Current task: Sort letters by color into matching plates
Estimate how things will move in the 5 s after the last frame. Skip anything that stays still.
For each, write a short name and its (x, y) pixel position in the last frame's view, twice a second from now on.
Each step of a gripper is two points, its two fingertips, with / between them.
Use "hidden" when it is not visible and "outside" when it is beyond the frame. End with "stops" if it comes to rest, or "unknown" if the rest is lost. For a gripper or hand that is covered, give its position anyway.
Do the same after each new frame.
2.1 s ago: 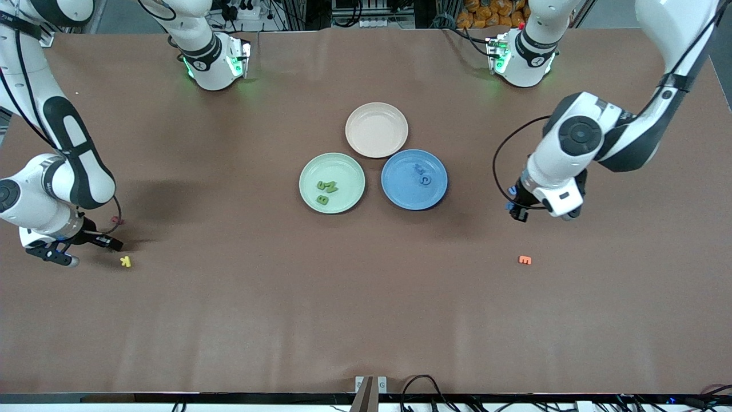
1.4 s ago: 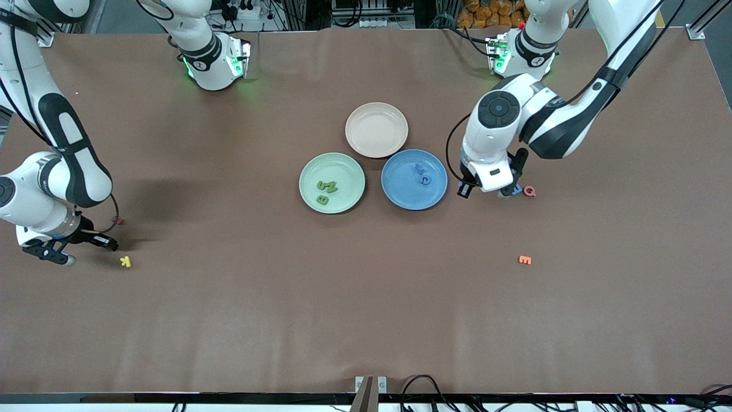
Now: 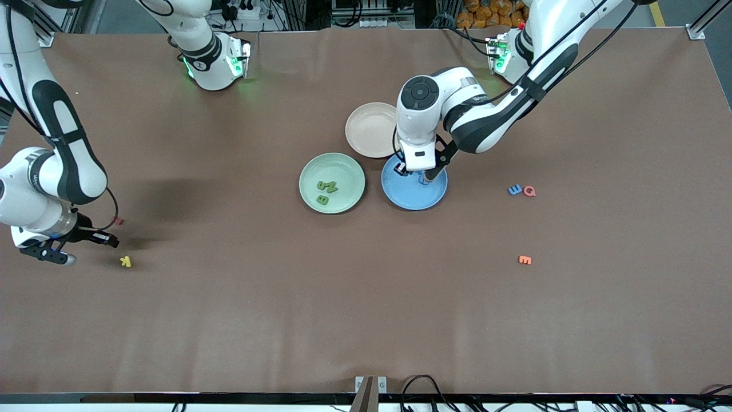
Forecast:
robot's left gripper: (409, 172)/(416, 164) (403, 176)/(419, 158) (412, 185)/(426, 166) (429, 197)/(441, 177) (438, 201)/(449, 181) (444, 205)/(454, 184) (449, 206)/(459, 185) (456, 209)/(465, 188) (461, 209)/(469, 188) (471, 214)/(478, 191) (481, 216)/(487, 193)
robot's right gripper: (104, 241)/(115, 244) (130, 235)/(142, 238) (186, 229)/(198, 233) (242, 217)/(254, 220) (281, 198)/(294, 200) (307, 180)/(320, 182) (312, 175)/(328, 177) (303, 176)/(332, 181) (264, 197)/(295, 201) (204, 219)/(237, 224) (152, 231)/(185, 236)

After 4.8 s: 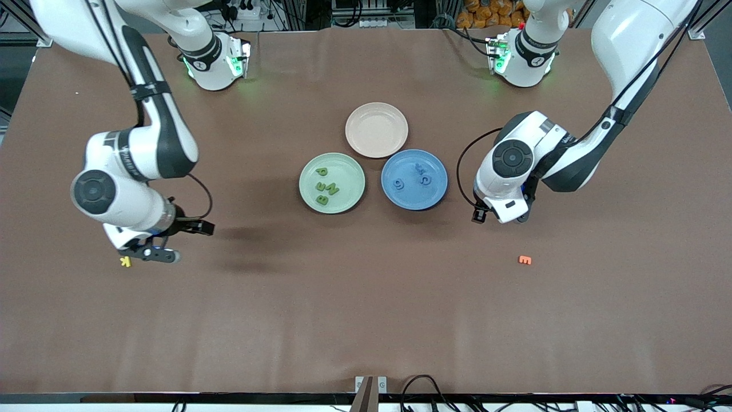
robot's left gripper: (477, 215)/(484, 192) (486, 217)/(491, 194) (489, 217)/(494, 194) (492, 214)/(498, 191) (500, 212)/(505, 190) (512, 212)/(516, 189) (525, 212)/(526, 190) (524, 210)/(522, 188) (523, 209)/(518, 189) (523, 208)/(517, 188) (518, 205)/(511, 185)
robot's right gripper: (176, 226)/(209, 231) (133, 232)/(166, 237) (108, 228)/(142, 234) (82, 210)/(118, 216) (55, 196)/(96, 202) (46, 178)/(91, 183) (16, 146)/(65, 151) (14, 146)/(63, 153) (13, 146)/(62, 153) (11, 151)/(60, 158) (7, 159)/(56, 167)

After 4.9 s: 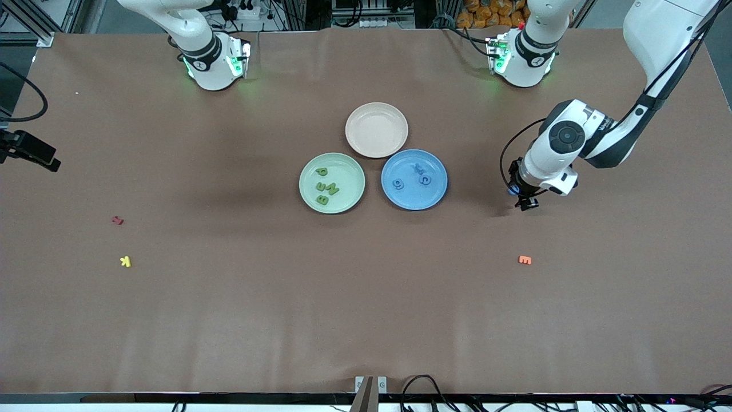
blue letter E: (515, 190) (515, 190) (515, 190) (515, 191) (514, 193) (504, 202) (486, 206) (456, 199) (429, 186) (410, 175) (405, 187)
robot's left gripper: (519, 205)/(512, 186) (515, 199)/(508, 180) (520, 197)/(513, 180) (521, 196)/(516, 184) (519, 197)/(516, 189) (512, 206)/(509, 198) (493, 211)/(490, 203) (462, 205)/(460, 196) (431, 192)/(430, 183) (413, 180)/(413, 171) (405, 179)/(407, 160)
robot's right gripper: (7, 159)/(56, 167) outside/(50, 167) (5, 159)/(55, 167) (15, 164)/(66, 170) (17, 168)/(67, 174) (17, 169)/(67, 175) (20, 170)/(69, 176) (19, 170)/(69, 176) (16, 170)/(67, 176) (34, 174)/(81, 179) (44, 175)/(90, 180)

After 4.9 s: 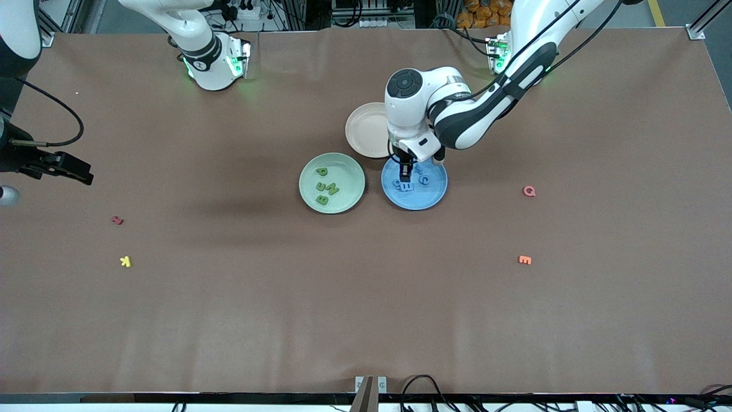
robot's left gripper: (406, 179)/(408, 162) (407, 184)/(409, 157) (429, 204)/(428, 176) (454, 225)/(455, 196) (487, 242)/(490, 212) (509, 249)/(518, 220) (530, 259)/(547, 232) (538, 259)/(563, 237) (540, 256)/(571, 239) (553, 253)/(588, 242) (555, 250)/(591, 240)
robot's right gripper: (44, 175)/(90, 180) (39, 173)/(86, 178) (27, 170)/(75, 175) stops

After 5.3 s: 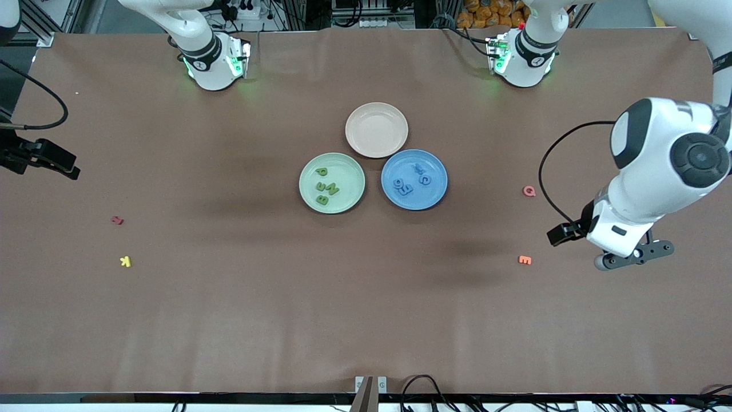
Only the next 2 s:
robot's left gripper: (555, 243)/(592, 233) (579, 219)/(621, 212) (586, 198)/(630, 193) (589, 185)/(634, 180) (587, 176)/(634, 171)

